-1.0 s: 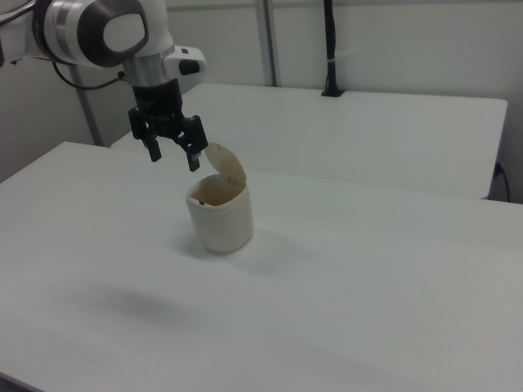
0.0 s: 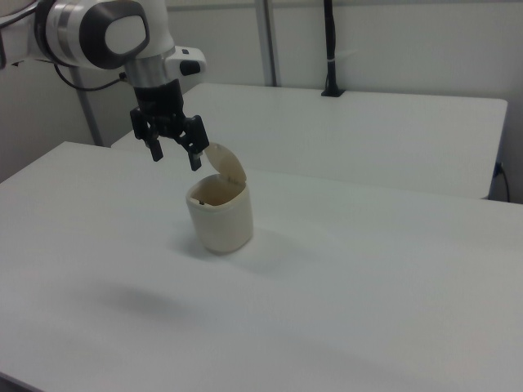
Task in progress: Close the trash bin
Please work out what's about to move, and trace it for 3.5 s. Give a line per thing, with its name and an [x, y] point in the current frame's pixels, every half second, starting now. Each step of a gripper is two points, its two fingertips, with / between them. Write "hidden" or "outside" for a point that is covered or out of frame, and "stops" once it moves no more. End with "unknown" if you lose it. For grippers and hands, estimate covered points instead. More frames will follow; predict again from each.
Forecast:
cream trash bin lid: [226, 163] [226, 163] [226, 163] [224, 167] [219, 176] [217, 183] [216, 186] [216, 189]
gripper: [197, 168]/[162, 160] [198, 152]/[189, 149] [228, 128]/[228, 128] [240, 133]/[239, 133] [222, 164]/[222, 164] [213, 193]/[212, 193] [212, 194]/[211, 194] [210, 185]/[209, 185]

